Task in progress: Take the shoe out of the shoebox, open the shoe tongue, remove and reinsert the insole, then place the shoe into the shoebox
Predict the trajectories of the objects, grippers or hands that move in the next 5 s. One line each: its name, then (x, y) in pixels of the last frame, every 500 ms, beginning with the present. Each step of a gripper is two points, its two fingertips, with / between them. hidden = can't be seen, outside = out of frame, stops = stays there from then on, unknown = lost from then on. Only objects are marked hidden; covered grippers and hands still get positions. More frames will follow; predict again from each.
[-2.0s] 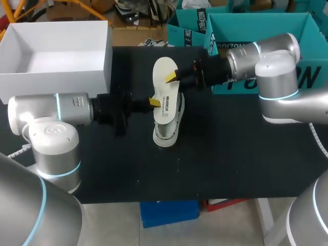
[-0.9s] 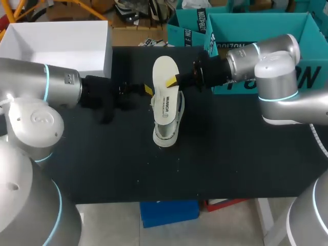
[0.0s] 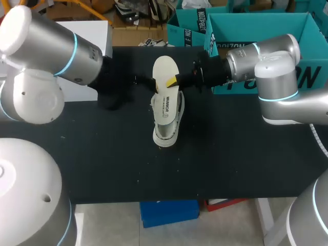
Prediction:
robot's left gripper: (158, 91)/(136, 99) (171, 86)/(146, 93) (174, 81)/(146, 87) (177, 79)/(148, 84) (177, 78)/(147, 83) (174, 65)/(146, 70) (177, 49)/(150, 54) (177, 43)/(151, 48) (178, 48)/(152, 53) (176, 67)/(148, 72) (174, 84)/(145, 89)

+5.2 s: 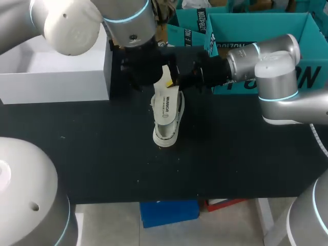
robot's left gripper: (174, 82)/(145, 90) (163, 79)/(138, 91) (156, 78)/(137, 93) (153, 75)/(136, 93) (141, 76)/(133, 96) (145, 81)/(142, 100) (155, 80)/(153, 95) (160, 82)/(160, 91) (162, 82)/(162, 87) (165, 84)/(165, 85) (162, 87)/(162, 88)
robot's right gripper: (165, 86)/(166, 87) (165, 86)/(166, 87) (165, 86)/(166, 87) (165, 86)/(166, 87) (165, 86)/(166, 87) (165, 86)/(166, 87) (165, 86)/(166, 87) (165, 86)/(166, 87) (165, 86)/(166, 87) (166, 86)/(166, 87) (167, 77)/(171, 86)

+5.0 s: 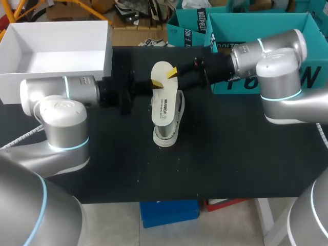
white insole: (165, 94) (157, 104) (144, 124) (136, 139) (143, 140) (151, 136) (157, 130) (161, 128) (163, 124) (162, 125) (162, 126)
robot's left gripper: (162, 87)/(162, 88) (156, 97)/(155, 98) (144, 116)/(144, 116) (138, 131)/(137, 132) (142, 135)/(141, 136) (153, 128)/(152, 129) (159, 124)/(158, 125) (162, 121)/(161, 122) (164, 118)/(163, 119) (164, 118)/(163, 119) (168, 115)/(161, 121)
robot's right gripper: (167, 77)/(171, 86) (182, 70)/(194, 87) (202, 77)/(218, 94) (213, 77)/(232, 94) (219, 77)/(239, 95) stops

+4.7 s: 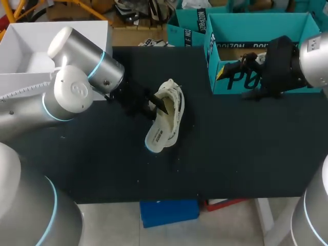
white insole: (162, 126) (162, 126) (163, 126) (164, 124) (164, 123) (163, 123) (165, 119) (165, 116) (166, 113) stops
robot's left gripper: (168, 113)/(162, 119) (167, 120)/(159, 125) (162, 126)/(158, 129) (161, 126)/(160, 127) (160, 126)/(159, 126) (158, 127)/(158, 128) (161, 122)/(160, 123) (162, 120)/(161, 120) (163, 118)/(163, 119) stops

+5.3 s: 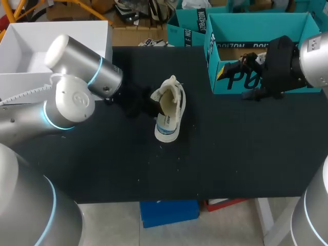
white insole: (168, 110) (169, 111) (169, 113) (168, 116) (166, 118) (166, 116) (167, 115) (167, 112) stops
robot's left gripper: (164, 114)/(163, 115) (166, 115)/(165, 116) (164, 117)/(164, 118) (166, 120)/(165, 121) (162, 121)/(161, 122) (161, 119)/(161, 119) (162, 118)/(162, 119) (163, 116)/(162, 117) (164, 115)/(164, 115) (169, 112)/(163, 119) (165, 124)/(164, 125)

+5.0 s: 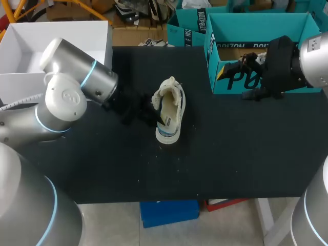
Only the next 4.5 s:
robot's left gripper: (165, 124)/(164, 125) (165, 121)/(164, 122) (166, 118)/(165, 119) (167, 116)/(166, 117) (166, 120)/(165, 120) (165, 116)/(164, 117) (170, 119)/(168, 120) (171, 108)/(157, 120) (163, 120)/(161, 121) (165, 125)/(165, 125)

